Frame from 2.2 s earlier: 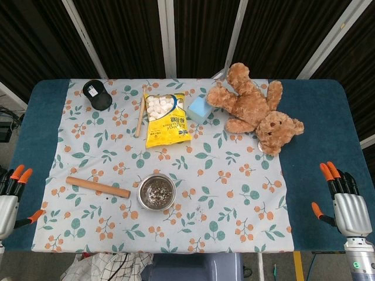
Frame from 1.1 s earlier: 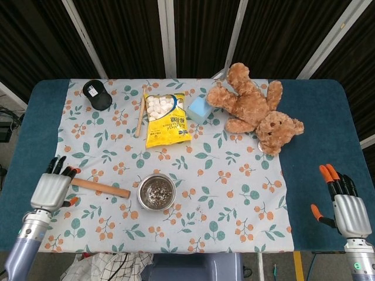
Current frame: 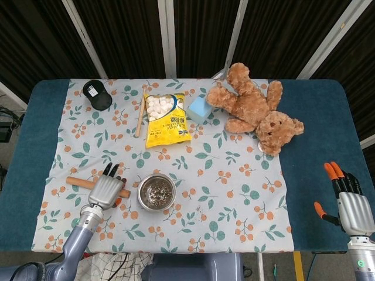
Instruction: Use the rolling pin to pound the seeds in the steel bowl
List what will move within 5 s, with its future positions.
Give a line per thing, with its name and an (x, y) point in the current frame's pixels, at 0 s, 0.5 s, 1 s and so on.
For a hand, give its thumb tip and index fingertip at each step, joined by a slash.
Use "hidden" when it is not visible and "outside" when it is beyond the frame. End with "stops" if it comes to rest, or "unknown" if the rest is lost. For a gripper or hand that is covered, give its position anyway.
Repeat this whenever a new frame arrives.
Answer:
wooden rolling pin: (98, 187) (96, 188) (95, 190) (93, 195) (91, 190) (88, 178) (95, 168) (131, 168) (152, 176) (157, 181) (158, 185)
left robot hand: (120, 200)/(125, 181) (118, 198)/(122, 183) (118, 198)/(122, 183) (118, 196)/(121, 182) (113, 190)/(114, 177) (105, 176)/(103, 164) (107, 164)/(102, 153) (136, 167)/(131, 155) (155, 173)/(150, 162) (159, 178)/(155, 166) (161, 183)/(158, 171)

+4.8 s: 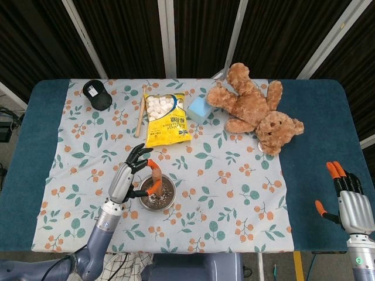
wooden rolling pin: (158, 183) (160, 187) (165, 186) (162, 185) (158, 186) (161, 183) (145, 173) (98, 159) (81, 163) (80, 169) (87, 169)
left robot hand: (160, 181)/(156, 169) (163, 185)/(160, 173) (168, 186)/(166, 173) (166, 185)/(163, 173) (162, 186)/(159, 173) (163, 183)/(161, 170) (150, 171)/(148, 159) (113, 158)/(110, 147) (98, 165)/(97, 154) (98, 173)/(98, 161) (98, 177)/(101, 157)

